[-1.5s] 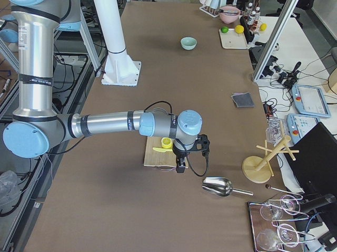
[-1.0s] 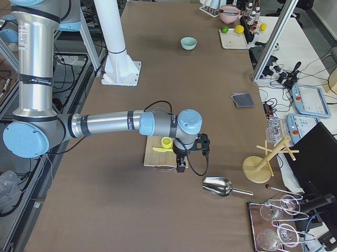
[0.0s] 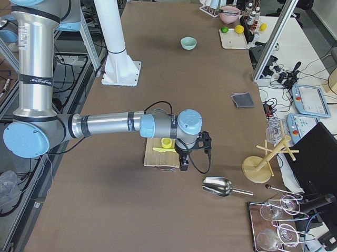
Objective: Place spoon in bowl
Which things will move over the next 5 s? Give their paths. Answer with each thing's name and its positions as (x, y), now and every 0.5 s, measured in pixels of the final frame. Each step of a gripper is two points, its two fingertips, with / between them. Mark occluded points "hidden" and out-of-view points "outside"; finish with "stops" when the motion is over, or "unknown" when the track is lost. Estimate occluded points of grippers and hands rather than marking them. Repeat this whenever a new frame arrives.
robot's left gripper: outside outside outside outside outside (197, 1)/(197, 3) (194, 19)/(194, 22) (192, 32)/(191, 35) (189, 36)/(188, 40) (187, 39)/(187, 41) (188, 41)/(188, 41)
robot's right gripper: (179, 149)/(182, 167) (179, 150)/(181, 168) (179, 150)/(181, 168) (179, 150)/(182, 168) (186, 141)/(190, 159) (193, 128)/(199, 143) (193, 119)/(201, 133) (190, 110)/(198, 124) (186, 108)/(195, 121) (184, 108)/(193, 120) (182, 108)/(190, 120)

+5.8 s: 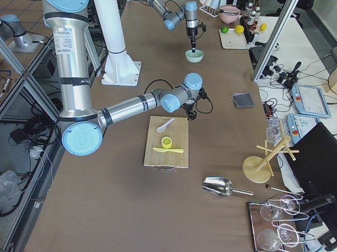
pale green bowl: (194, 56) (190, 65) (188, 69) (188, 71) stops
white spoon: (165, 125) (165, 125) (165, 125) (165, 125) (165, 125) (165, 125) (165, 125) (165, 125) (164, 125) (164, 118) (171, 97)
robot's left gripper: (192, 54)/(192, 54) (188, 61)/(188, 62) (187, 65)/(187, 65) (192, 58)/(193, 62) (196, 54)/(197, 59) (197, 54)/(197, 59) (197, 53)/(198, 58) (198, 53)/(198, 58) (197, 53)/(198, 58) (198, 53)/(198, 58) (203, 45)/(203, 50)
robot's right gripper: (179, 108)/(188, 119) (176, 108)/(186, 118) (174, 108)/(184, 118) (171, 112)/(180, 121) (166, 115)/(176, 123) (165, 117)/(174, 125) (166, 119)/(173, 125) (166, 119)/(172, 124) (167, 120)/(171, 124) (167, 115)/(169, 117) (175, 95)/(177, 97)

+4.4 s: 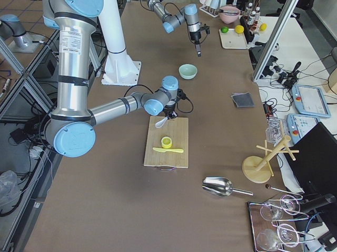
white spoon: (163, 121) (170, 100) (176, 84) (183, 78) (189, 72) hidden hidden hidden hidden (193, 71) (193, 71)
robot's left gripper: (198, 53)/(198, 58) (202, 47)/(202, 53) (209, 32)/(209, 37) (211, 21)/(211, 27) (211, 17)/(210, 23) (211, 16)/(210, 23) (211, 16)/(210, 23) (211, 14)/(209, 21) (207, 2)/(205, 8) outside outside
robot's right gripper: (167, 117)/(169, 118) (174, 99)/(175, 101) (185, 75)/(186, 77) (200, 65)/(200, 67) (198, 66)/(198, 68) (195, 69)/(195, 71) (195, 61)/(197, 67) (208, 67)/(211, 77) (215, 101)/(222, 112) (212, 130)/(219, 143) (201, 154)/(205, 171)

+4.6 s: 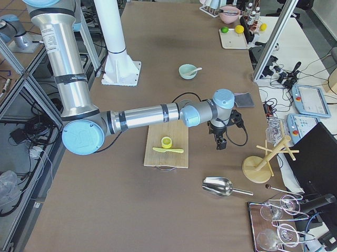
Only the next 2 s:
robot's right gripper: (211, 134)/(218, 148) (199, 157)/(202, 174) (193, 165)/(195, 184) (191, 156)/(193, 175) (191, 156)/(193, 174)

